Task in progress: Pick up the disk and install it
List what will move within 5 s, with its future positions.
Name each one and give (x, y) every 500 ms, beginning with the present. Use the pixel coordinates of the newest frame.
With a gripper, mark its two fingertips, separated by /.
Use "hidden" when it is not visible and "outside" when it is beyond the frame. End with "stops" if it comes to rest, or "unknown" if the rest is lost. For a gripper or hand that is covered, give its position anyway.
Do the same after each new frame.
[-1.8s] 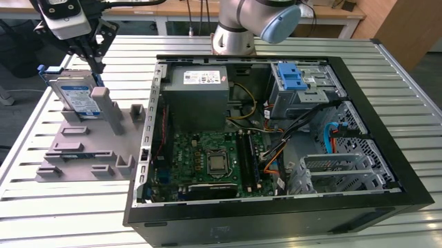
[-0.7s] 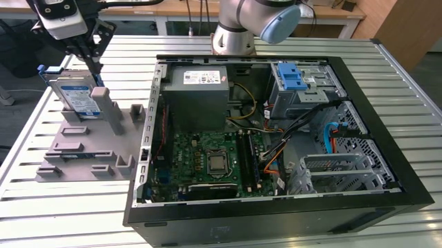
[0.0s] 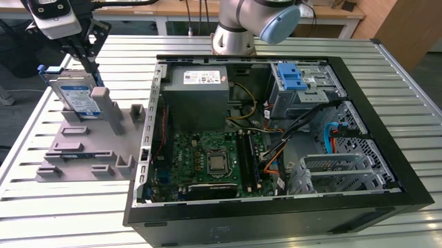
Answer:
gripper: (95, 72)/(95, 72) (92, 71)/(91, 71) (86, 71)/(85, 71) (76, 71)/(76, 71) (66, 71)/(65, 71) (59, 68)/(59, 68) (54, 66)/(53, 66) stops

